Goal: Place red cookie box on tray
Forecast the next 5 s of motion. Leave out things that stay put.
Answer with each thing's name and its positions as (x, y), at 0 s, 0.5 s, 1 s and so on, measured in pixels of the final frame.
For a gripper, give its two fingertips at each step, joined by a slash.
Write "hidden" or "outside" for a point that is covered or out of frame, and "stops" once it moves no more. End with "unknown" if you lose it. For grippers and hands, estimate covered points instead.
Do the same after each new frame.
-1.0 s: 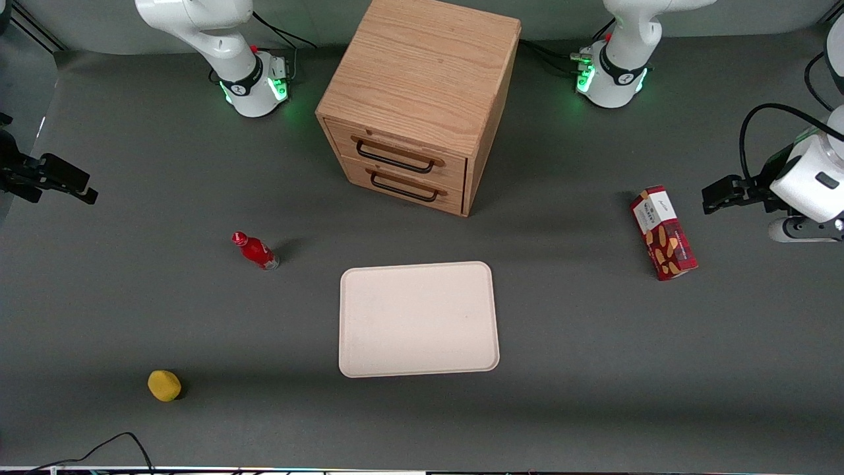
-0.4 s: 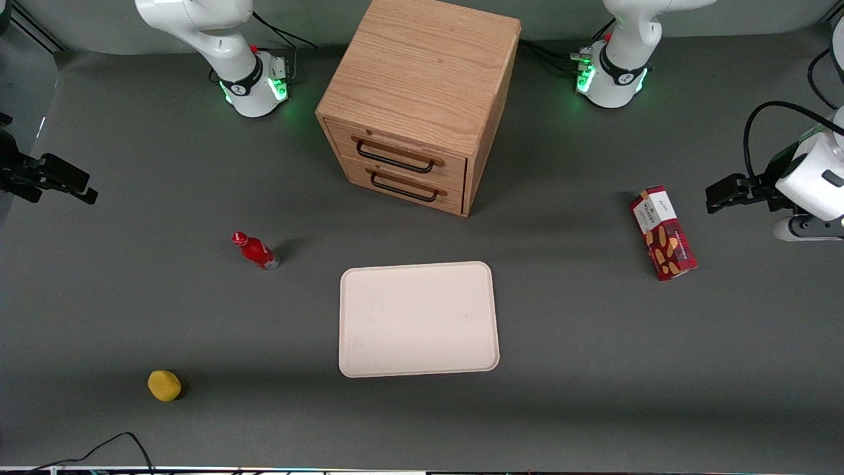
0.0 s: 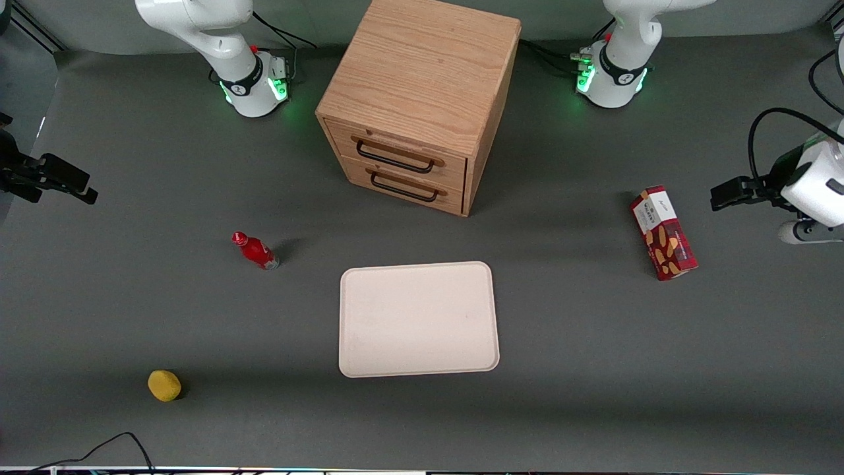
red cookie box: (663, 234) (663, 234) (663, 234) (663, 233) (665, 227) (666, 221) (659, 214) (620, 203) (538, 226) (480, 272) (468, 293)
gripper: (715, 206)/(770, 201) (694, 243)/(739, 238) (667, 244)/(705, 238) (656, 237)/(690, 228) (655, 235)/(681, 227) (660, 232)/(669, 230) (663, 214)/(671, 211) (618, 205)/(627, 202) (530, 232)/(539, 228) (475, 272)/(483, 268) (457, 295)/(464, 292)

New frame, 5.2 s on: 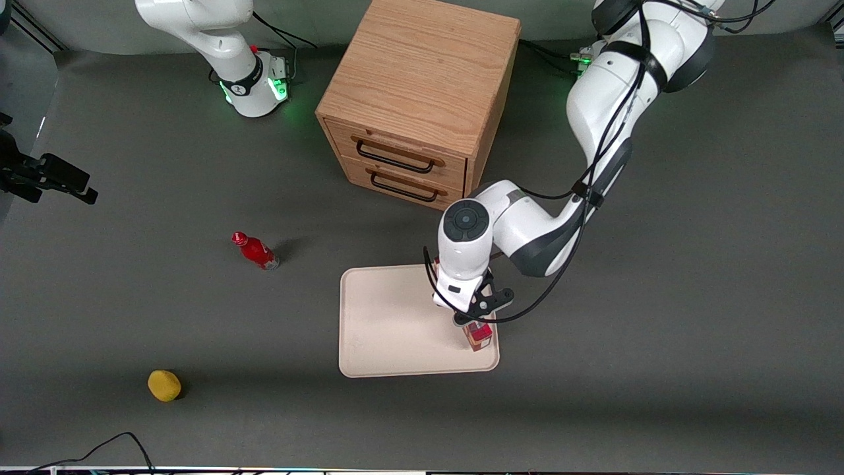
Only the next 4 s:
gripper: (459, 303)/(466, 299) (457, 306)/(465, 303) (448, 311)/(473, 300) (450, 308)/(485, 293) (486, 266)/(528, 258) (614, 231)/(662, 232) (717, 203)/(768, 210) (735, 170)/(792, 176) (721, 179)/(778, 182)

